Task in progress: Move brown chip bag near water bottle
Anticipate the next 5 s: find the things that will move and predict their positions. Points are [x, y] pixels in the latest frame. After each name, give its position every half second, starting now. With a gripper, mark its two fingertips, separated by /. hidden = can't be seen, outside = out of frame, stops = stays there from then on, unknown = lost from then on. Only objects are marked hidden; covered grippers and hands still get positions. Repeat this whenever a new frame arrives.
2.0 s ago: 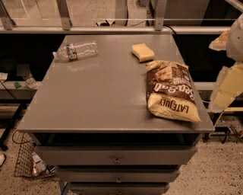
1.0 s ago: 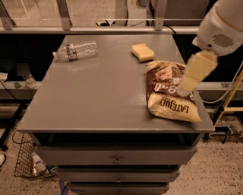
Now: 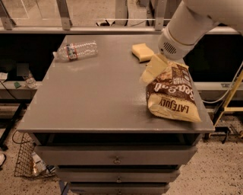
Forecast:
brown chip bag: [171, 91] [171, 91] [171, 91] [171, 91] [171, 91] [170, 88] [165, 84] [148, 73] [139, 70] [133, 69] [120, 67]
robot gripper with yellow fingers: [142, 83]/[155, 60] [139, 80]/[152, 59] [136, 77]/[150, 58] [142, 77]/[158, 60] [147, 79]/[162, 65] [150, 78]/[158, 71] [144, 74]/[148, 70] [131, 59]/[135, 55] [122, 54]/[126, 51] [116, 55]/[120, 51] [103, 53]/[107, 49]

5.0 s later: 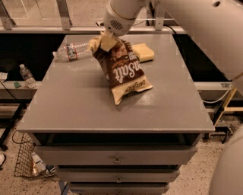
brown chip bag: [120, 67] [109, 65] [105, 63] [105, 62] [104, 61] [104, 61] [103, 61] [103, 62] stops
robot gripper with yellow fingers: [103, 53]/[107, 49] [90, 51]/[95, 47] [86, 51]/[90, 47] [86, 52]/[90, 48] [86, 53]/[90, 49] [86, 53]/[90, 49] [86, 54]/[90, 50] [83, 59]/[92, 48] [82, 61]/[93, 46] [80, 62]/[95, 45] [88, 53]/[101, 35]

